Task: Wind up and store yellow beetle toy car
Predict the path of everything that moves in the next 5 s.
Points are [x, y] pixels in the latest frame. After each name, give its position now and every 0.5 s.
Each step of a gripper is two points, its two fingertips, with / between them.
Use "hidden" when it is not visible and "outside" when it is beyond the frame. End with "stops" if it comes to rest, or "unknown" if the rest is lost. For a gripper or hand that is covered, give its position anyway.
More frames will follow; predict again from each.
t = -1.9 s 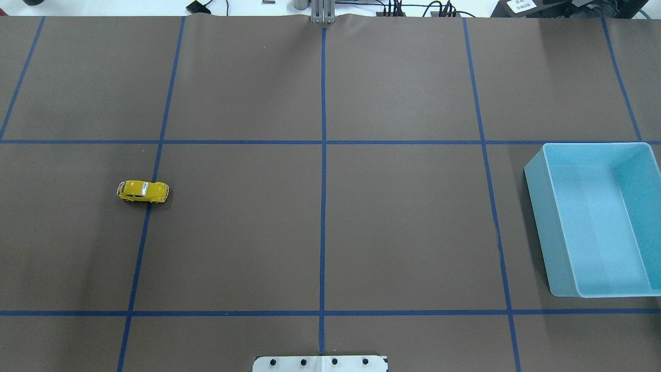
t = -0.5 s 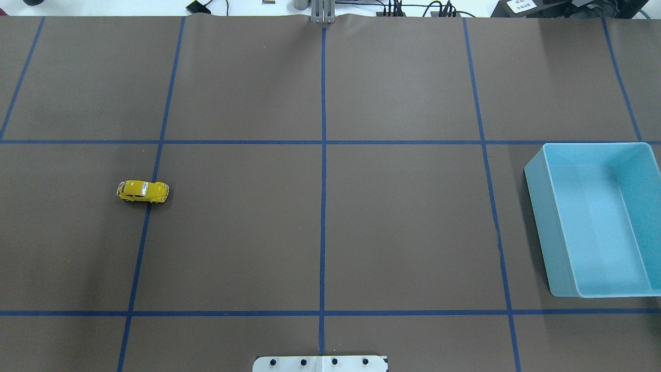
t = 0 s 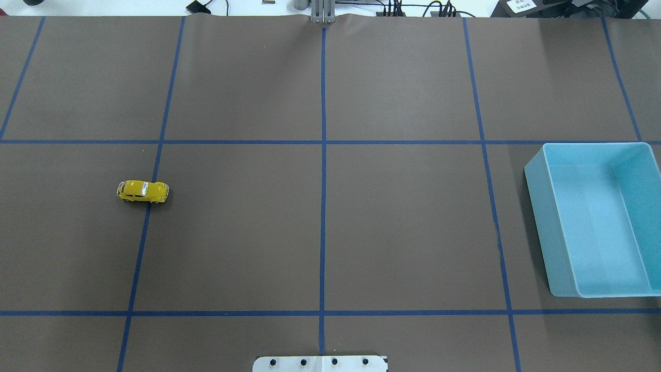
robot's left gripper: outside [66, 151]/[75, 188] [114, 175]/[110, 216] [147, 183]/[137, 220] [145, 168]/[133, 204] [150, 164]/[141, 199] [153, 166]/[144, 201] [158, 169]/[149, 202] [156, 170]/[148, 203] [157, 175]/[148, 206] [159, 179]/[150, 209]

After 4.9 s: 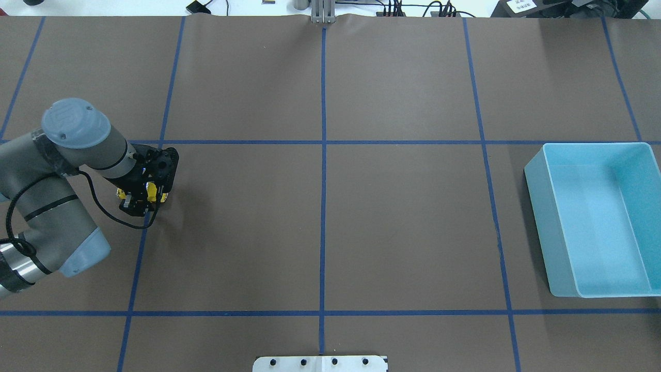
yellow beetle toy car: [144, 192] [144, 192] [143, 192] [143, 192] [144, 191] [150, 189] [157, 188] [161, 187] [163, 188] [164, 191] [166, 194]
robot's left gripper: [158, 178]/[150, 208] [158, 181]/[151, 209] [160, 180]/[152, 207] [160, 184]/[154, 204] [160, 184]/[155, 203] [166, 180]/[161, 199] [177, 177]/[174, 197] [180, 175]/[178, 195] [177, 177]/[175, 197] [181, 181]/[177, 201] [182, 183]/[179, 203]

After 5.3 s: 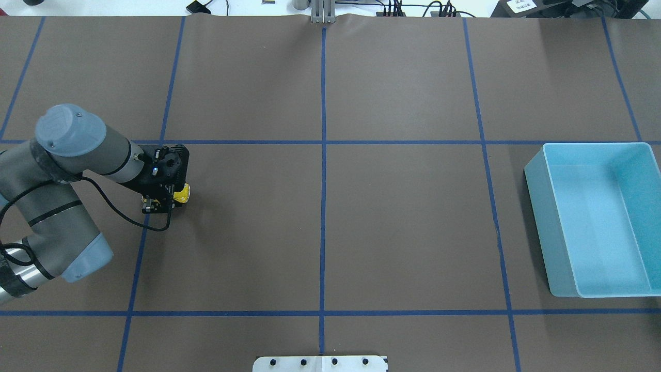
yellow beetle toy car: [165, 194] [163, 195] [161, 197] [157, 199] [150, 203] [152, 206] [158, 209] [164, 211] [196, 213] [238, 214] [280, 216]
robot's left gripper: [182, 184]/[178, 204] [180, 185]/[177, 205] [177, 187]/[173, 207] [173, 189]/[170, 208] [166, 194]/[162, 213] [161, 197]/[158, 217] [157, 200]/[152, 220] [152, 195]/[145, 228] [152, 192]/[144, 228] [147, 189]/[139, 226] [121, 174]/[116, 212]

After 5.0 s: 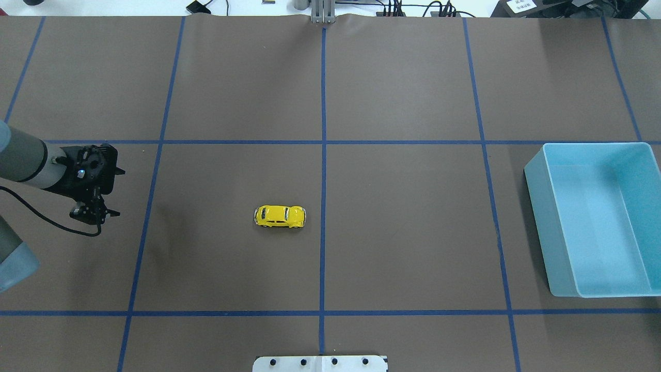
robot's left gripper: [121, 175]/[116, 212] [71, 154]/[72, 191] outside/[7, 165] outside outside outside outside outside stops
robot's right gripper: outside outside outside [596, 85]/[625, 62] [525, 87]/[549, 56] [487, 111]/[507, 79] [470, 108]/[492, 77] [438, 100]/[459, 66] [380, 130]/[396, 95] [329, 167]/[344, 126] [301, 198]/[311, 157]

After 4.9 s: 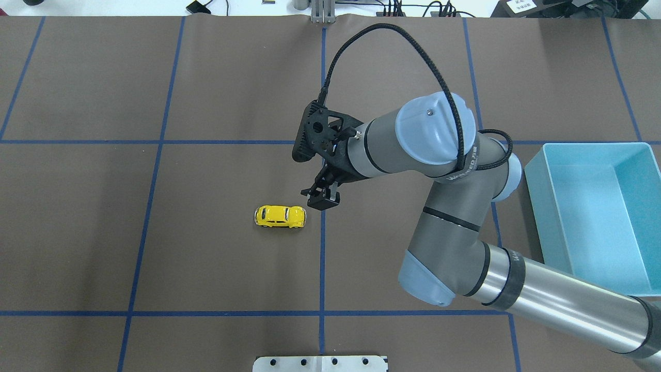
yellow beetle toy car: [280, 216] [280, 216] [280, 216] [280, 216] [280, 216] [280, 216] [280, 216] [278, 218] [277, 200] [316, 154] [427, 132]
robot's right gripper: [306, 192]/[318, 150] [292, 209]/[297, 169] [276, 223]/[279, 185] [274, 244]/[276, 205] [278, 248]/[280, 210] [277, 247]/[279, 209] [274, 246]/[276, 209] [273, 241]/[275, 213] [263, 217]/[265, 198] [309, 163]/[313, 144] [420, 147]/[424, 127]

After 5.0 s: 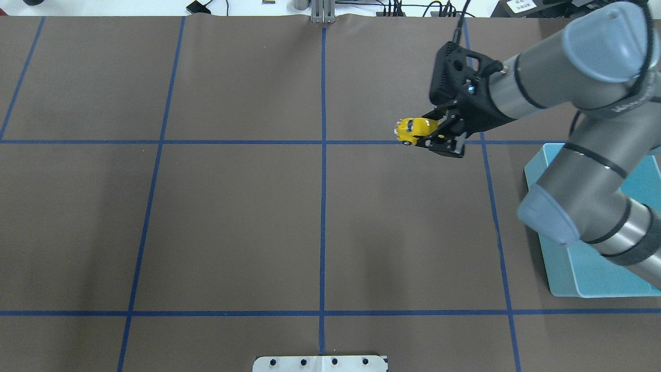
yellow beetle toy car: [424, 131] [523, 149] [580, 176] [619, 198] [622, 203] [619, 207] [612, 210] [607, 213] [606, 217] [603, 222] [601, 222]
robot's right gripper: [417, 147]/[421, 127] [524, 166]/[522, 146] [598, 199]/[591, 178] [615, 214]/[607, 195] [618, 221]/[611, 203] [615, 224]/[608, 206] [607, 226]/[600, 208] [605, 229]/[597, 212] [603, 234]/[595, 217] [600, 239]/[592, 222] [603, 240]/[588, 209]

